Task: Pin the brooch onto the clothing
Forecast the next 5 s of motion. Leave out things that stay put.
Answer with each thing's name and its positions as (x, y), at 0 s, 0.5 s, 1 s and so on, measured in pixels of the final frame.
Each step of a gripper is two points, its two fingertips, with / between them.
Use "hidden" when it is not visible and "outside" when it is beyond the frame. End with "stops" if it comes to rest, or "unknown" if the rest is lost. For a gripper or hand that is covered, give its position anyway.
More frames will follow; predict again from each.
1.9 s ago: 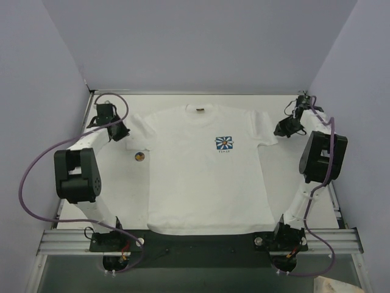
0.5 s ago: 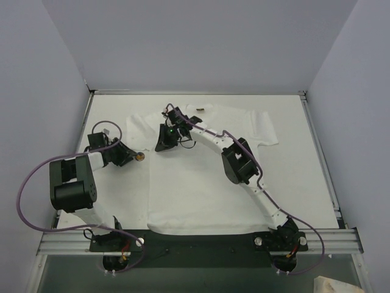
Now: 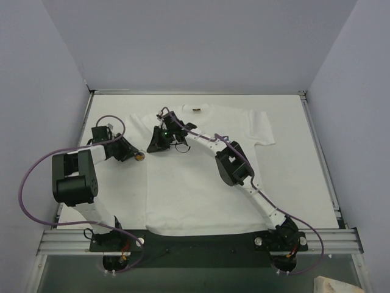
robot's left gripper: (134, 155)/(138, 150) (134, 155)/(138, 151) (133, 157)/(138, 153) (132, 159)/(136, 155) (137, 158)/(137, 158) (156, 175)/(156, 175) (156, 184)/(156, 184) (151, 190)/(151, 190) (150, 194)/(150, 194) (149, 200)/(149, 200) (142, 161)/(143, 160)
robot's right gripper: (147, 152)/(148, 152) (146, 153)/(147, 153) (159, 141)/(160, 141) (158, 148)/(159, 148) (161, 150)/(162, 150) (202, 128)/(204, 128) (233, 131)/(234, 132) (246, 130)/(247, 131) (240, 123)/(241, 124) (232, 117)/(233, 118) (198, 117)/(199, 117)

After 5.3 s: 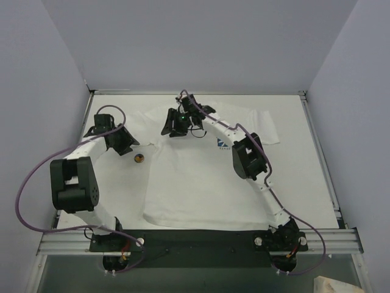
round colourful brooch: (140, 158) (140, 158) (140, 158) (140, 158) (141, 158) (143, 158) (141, 151) hidden hidden hidden (172, 189)
robot's left gripper: (132, 150)/(139, 143) (129, 157)/(135, 150) (132, 157)/(137, 152) (134, 159)/(138, 155) (136, 159)/(140, 156) (143, 157)/(143, 157) (141, 154)/(141, 154) (161, 151)/(161, 151) (165, 180)/(165, 180) (165, 183)/(183, 190) (154, 184)/(167, 181)
robot's right gripper: (163, 133)/(170, 136) (151, 142)/(159, 144) (145, 152)/(151, 153) (142, 156)/(148, 156) (140, 154)/(144, 155) (142, 154)/(145, 155) (154, 139)/(159, 142) (205, 121)/(216, 129) (207, 168)/(222, 170) (216, 177)/(234, 177) (189, 178)/(201, 175)

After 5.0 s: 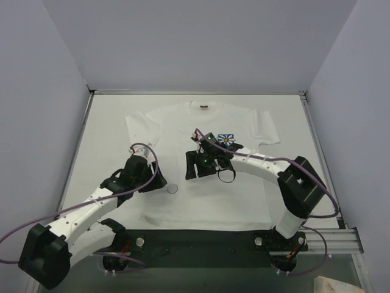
round colourful brooch: (172, 189) (172, 189) (172, 189) (172, 189) (171, 191) (169, 193) (169, 193) (169, 193) (168, 189) (169, 178) (172, 163)
robot's left gripper: (154, 185)/(166, 182) (165, 185)/(171, 183) (166, 185)/(171, 184) (166, 187)/(170, 186) (168, 187)/(171, 186) (164, 191)/(167, 189) (163, 192)/(168, 191) (165, 192)/(168, 191) (167, 191)/(167, 191) (166, 174)/(166, 174) (169, 158)/(169, 158)
robot's right gripper: (187, 178)/(199, 175) (175, 181)/(182, 180) (175, 185)/(178, 184) (175, 186)/(178, 186) (174, 188)/(176, 187) (173, 188)/(175, 187) (173, 190)/(175, 190) (173, 195)/(174, 195) (172, 195)/(174, 194) (188, 159)/(199, 161) (180, 153)/(184, 156)

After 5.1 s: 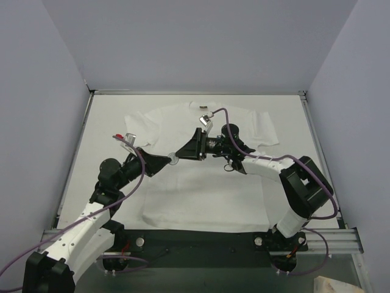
round colourful brooch: (173, 159) (174, 157) (180, 152) (187, 159) (188, 160) (188, 158) (189, 155) (186, 152) (184, 149) stops
robot's left gripper: (170, 158)/(170, 158) (169, 157)/(169, 157) (169, 152)/(174, 155) (178, 154)/(181, 158) (187, 161)/(187, 161) (185, 157)/(185, 157) (186, 152)/(186, 152) (183, 151)/(183, 151) (181, 147)/(181, 147) stops
robot's right gripper: (176, 154)/(178, 156) (172, 157)/(172, 157) (180, 152)/(181, 152) (187, 159)/(187, 158) (188, 163)/(188, 163) (197, 150)/(203, 143) (188, 145)/(191, 142) (187, 144)/(189, 141) (185, 148)/(186, 146) (183, 148)/(183, 148) (183, 150)/(184, 149)

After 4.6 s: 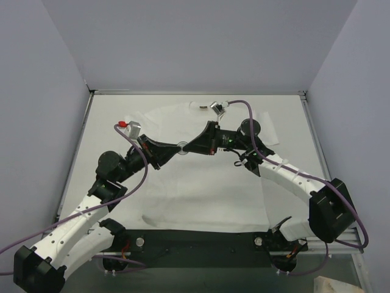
round colourful brooch: (183, 148) (184, 149) (186, 148) (186, 147) (187, 146) (188, 146) (188, 146) (188, 145) (188, 145) (180, 139) (171, 136)
robot's left gripper: (180, 146)/(180, 146) (179, 148)/(180, 150) (181, 149)/(182, 150) (182, 147)/(185, 151) (178, 148)/(182, 152) (181, 147)/(184, 151) (183, 148)/(185, 150) (185, 147)/(186, 149) (186, 147)/(186, 147) (180, 140)/(180, 140) (168, 140)/(168, 140)
robot's right gripper: (183, 148)/(183, 148) (185, 150)/(185, 149) (186, 148)/(186, 148) (187, 148)/(187, 147) (188, 146)/(188, 145) (188, 146)/(188, 145) (188, 146)/(188, 145) (188, 146)/(188, 145) (189, 145)/(189, 144) (197, 147)/(200, 142) (205, 146)/(212, 140)

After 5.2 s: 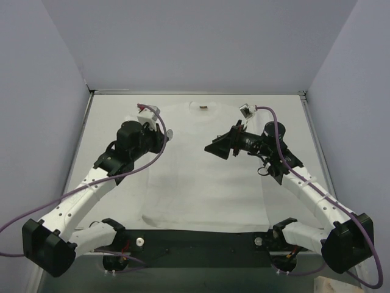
round colourful brooch: (169, 135) hidden hidden hidden hidden hidden (173, 126) (175, 131) (185, 134) hidden hidden
robot's left gripper: (168, 138)/(168, 138) (172, 130)/(172, 130) (170, 129)/(170, 129) (169, 124)/(169, 124) (171, 121)/(171, 121) (169, 125)/(169, 125) (173, 129)/(173, 129) (173, 132)/(173, 132) (184, 135)/(184, 135) (189, 132)/(189, 132) (186, 133)/(186, 133)
robot's right gripper: (205, 147)/(213, 140) (211, 154)/(220, 149) (219, 156)/(230, 156) (223, 158)/(236, 160) (229, 151)/(241, 157) (231, 149)/(243, 158) (230, 149)/(242, 158) (230, 150)/(241, 158) (230, 149)/(241, 157) (230, 146)/(241, 153) (230, 145)/(240, 152)

